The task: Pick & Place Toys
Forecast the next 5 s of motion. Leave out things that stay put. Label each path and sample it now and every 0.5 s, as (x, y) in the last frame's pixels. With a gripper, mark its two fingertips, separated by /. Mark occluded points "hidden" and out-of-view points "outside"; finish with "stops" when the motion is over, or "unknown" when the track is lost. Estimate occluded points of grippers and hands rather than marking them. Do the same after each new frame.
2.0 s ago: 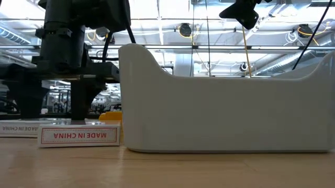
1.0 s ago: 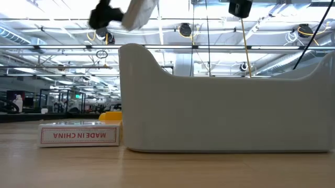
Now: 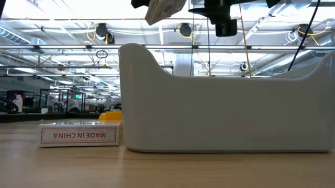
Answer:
white playing card box: (166, 6) (165, 10) (165, 12) (165, 10) (165, 6) hidden (238, 32) (223, 59) (222, 71) (242, 73) (245, 76)
robot's left gripper: (170, 13)/outside (171, 15)/outside (168, 19)/outside (167, 21)/outside (163, 6)/outside outside outside outside outside outside outside
robot's right gripper: outside/(187, 12) outside/(179, 19) outside/(173, 17) (171, 5)/(173, 14) (172, 2)/(173, 10) outside (236, 2)/(237, 14) (223, 49)/(225, 56) (228, 45)/(227, 53) (242, 46)/(239, 54) (245, 49)/(241, 60)

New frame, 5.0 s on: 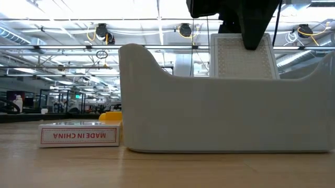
robot's left gripper: outside outside outside outside (91, 62)/(88, 51) (120, 72)/(115, 69) (126, 93)/(121, 91) (123, 110)/(120, 110) (119, 111)/(119, 108) (119, 111)/(119, 107) (122, 104)/(123, 99)
robot's right gripper: (246, 49)/(242, 60) (246, 46)/(238, 67) (226, 58)/(225, 71) (215, 18)/(219, 29) (235, 32)/(238, 41) (229, 34)/(233, 46) (227, 31)/(231, 44) stops

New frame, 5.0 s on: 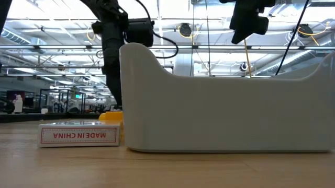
white playing card box: hidden hidden hidden hidden hidden hidden (110, 116) (89, 116) stops
robot's left gripper: (122, 105)/(122, 101) (128, 97)/(125, 92) (127, 96)/(128, 92) (125, 98)/(132, 95) (113, 106)/(127, 104) (116, 112)/(129, 111) (102, 112)/(112, 115) (85, 107)/(90, 114) (90, 101)/(88, 101) (96, 101)/(75, 99) (107, 103)/(90, 100)
robot's right gripper: (229, 31)/(232, 44) (232, 28)/(235, 42) (233, 23)/(235, 38) (230, 20)/(233, 36) (230, 20)/(233, 36) (229, 20)/(232, 36) stops

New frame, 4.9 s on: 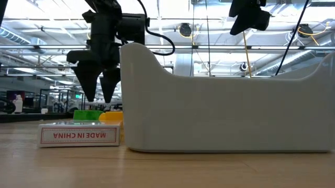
white playing card box: (88, 116) (88, 116) (88, 116) (88, 116) (88, 116) (88, 115) (90, 103) (116, 48) (140, 0) hidden hidden
robot's left gripper: (105, 102)/(88, 100) (112, 103)/(95, 100) (104, 113)/(87, 111) (102, 118)/(85, 118) (100, 118)/(90, 118) (98, 118)/(93, 118) (92, 117)/(91, 117) (111, 80)/(111, 80) outside outside outside
robot's right gripper: (228, 18)/(231, 35) (228, 19)/(230, 35) (228, 19)/(230, 35) (228, 19)/(230, 35) (228, 19)/(230, 35) (228, 19)/(230, 35) (228, 19)/(230, 35) (224, 14)/(226, 31) outside outside outside

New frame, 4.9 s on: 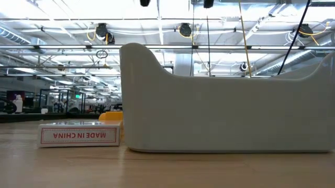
white playing card box: hidden hidden hidden hidden hidden hidden hidden (173, 0) (162, 32) hidden hidden
robot's right gripper: outside outside outside outside outside outside outside outside (164, 26)/(166, 35) (168, 80)/(171, 84) (168, 93)/(171, 96)

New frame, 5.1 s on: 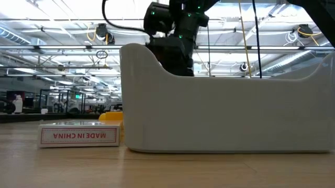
robot's right gripper: (168, 94)/(172, 97) (169, 94)/(174, 98) (161, 69)/(168, 77) (169, 14)/(173, 28) outside/(258, 10) outside outside outside outside outside outside

